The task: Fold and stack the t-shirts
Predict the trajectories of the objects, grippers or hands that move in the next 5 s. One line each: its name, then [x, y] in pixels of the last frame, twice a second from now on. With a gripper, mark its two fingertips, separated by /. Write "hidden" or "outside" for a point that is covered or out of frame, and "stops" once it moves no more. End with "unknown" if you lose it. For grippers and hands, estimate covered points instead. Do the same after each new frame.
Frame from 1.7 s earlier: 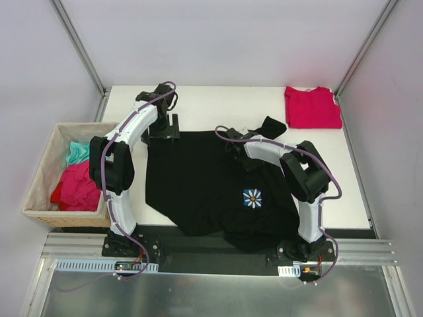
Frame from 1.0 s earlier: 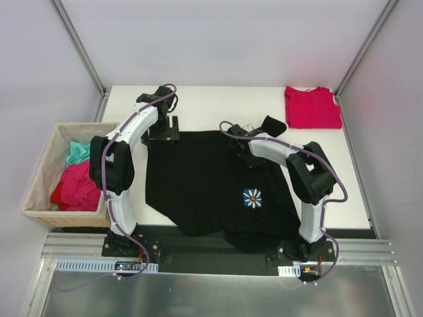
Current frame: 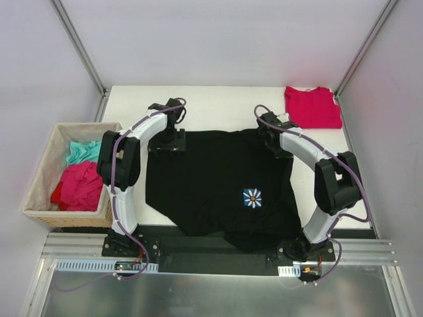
robot's right gripper: [292, 156]/[293, 156] [302, 159]/[302, 159] [298, 168]/[320, 168] [277, 115]/[301, 115] [270, 138]/[277, 137] [265, 146]/[271, 144] [255, 150]/[261, 148] [259, 151]/[265, 149] [258, 145]/[264, 143] [260, 145]/[260, 145] [257, 129]/[257, 129]

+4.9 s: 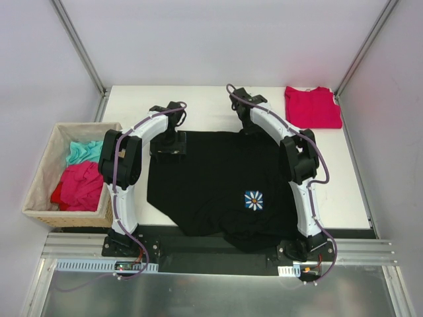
robot's left gripper: [157, 160]/[179, 161] [157, 160]/[179, 161] [157, 160]/[179, 161] [157, 160]/[179, 161] [159, 160]/[180, 160] [165, 153]/[186, 154] [164, 157]/[185, 159] [161, 158]/[181, 160] [158, 159]/[179, 161] [151, 152]/[172, 151] [148, 144]/[168, 142]
robot's right gripper: [258, 134]/[258, 134] [255, 117]/[255, 117] [256, 108]/[256, 108] [233, 106]/[251, 100] [232, 114]/[251, 106] [241, 148]/[261, 141] [245, 152]/[266, 146] [254, 164]/[275, 159] [256, 164]/[277, 162] [254, 155]/[275, 153] [256, 135]/[277, 134]

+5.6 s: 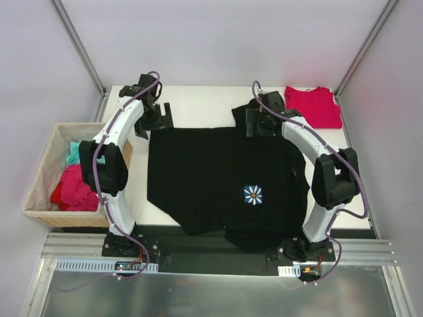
black t-shirt with daisy print: [229, 176] [229, 176] [229, 176] [229, 176] [229, 176] [228, 175] [226, 171] [222, 167] stops
robot's left gripper: [148, 138]/[170, 133] [154, 149]/[173, 144] [152, 147]/[171, 142] [151, 147]/[171, 142] [152, 146]/[171, 141] [151, 144]/[171, 139] [148, 140]/[168, 133] [146, 133]/[164, 124] [147, 128]/[165, 119] [148, 153]/[171, 148] [148, 171]/[170, 166]
robot's right gripper: [249, 134]/[271, 133] [259, 137]/[279, 139] [262, 138]/[282, 139] [263, 143]/[283, 144] [264, 144]/[284, 145] [263, 141]/[283, 141] [264, 132]/[284, 133] [265, 123]/[285, 124] [266, 124]/[287, 124] [256, 150]/[278, 147] [243, 172]/[263, 167]

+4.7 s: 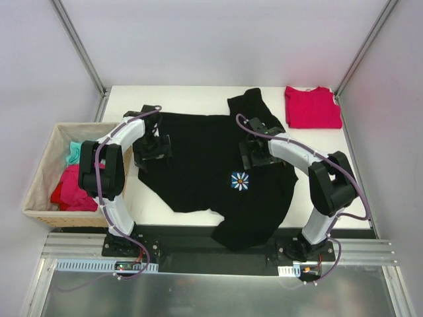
black t-shirt with daisy print: [221, 164] [221, 164] [220, 164] [223, 160] [222, 158] [222, 158] [222, 158] [222, 158] stops
robot's left gripper: [147, 170]/[170, 165] [149, 172]/[170, 168] [151, 166]/[172, 162] [154, 156]/[175, 152] [156, 147]/[177, 142] [149, 138]/[172, 133] [146, 136]/[169, 131] [144, 136]/[167, 130] [144, 139]/[167, 133] stops
robot's right gripper: [251, 168]/[272, 163] [242, 173]/[262, 169] [241, 172]/[262, 168] [242, 161]/[263, 159] [248, 142]/[268, 141] [245, 147]/[267, 143] [250, 169]/[271, 165] [250, 169]/[271, 167] [252, 158]/[273, 157] [258, 142]/[278, 143] [254, 149]/[275, 148]

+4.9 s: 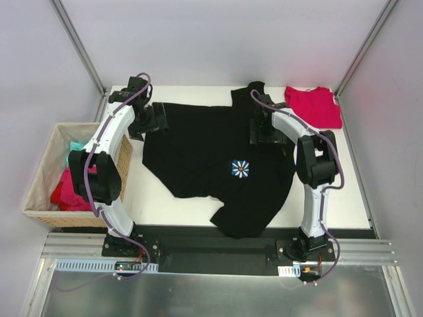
black t-shirt with daisy print: [223, 155] [223, 155] [222, 154] [223, 150] [226, 145] [227, 143] [227, 143] [227, 143] [227, 143] [226, 145] [228, 142]
robot's left gripper: [144, 139]/[166, 133] [144, 143]/[166, 137] [143, 143]/[166, 136] [144, 144]/[166, 138] [144, 145]/[167, 139] [152, 146]/[174, 141] [155, 180]/[178, 178] [162, 174]/[184, 171] [167, 172]/[188, 168] [179, 174]/[180, 174] [185, 127]/[188, 126]
robot's right gripper: [257, 147]/[278, 147] [245, 165]/[266, 162] [240, 168]/[261, 166] [240, 161]/[261, 160] [247, 145]/[267, 146] [250, 146]/[270, 145] [248, 143]/[270, 140] [244, 145]/[267, 141] stops

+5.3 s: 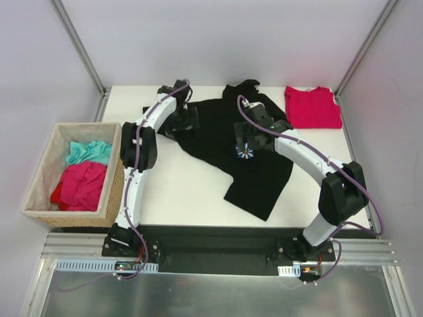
robot's left gripper: [177, 140]/[197, 136] [168, 151]/[190, 147] [151, 140]/[174, 133] [129, 150]/[152, 140] [126, 151]/[148, 141] [121, 150]/[144, 139] [121, 151]/[143, 140] [121, 151]/[144, 140] [122, 152]/[145, 141] [129, 153]/[152, 143] [160, 133]/[179, 127]
robot's right gripper: [242, 147]/[264, 143] [236, 150]/[258, 144] [205, 145]/[224, 133] [185, 150]/[202, 136] [178, 155]/[194, 141] [172, 150]/[186, 137] [181, 147]/[186, 143] [188, 141]/[188, 141] [204, 109]/[221, 103] [207, 136]/[225, 127] [205, 137]/[224, 126]

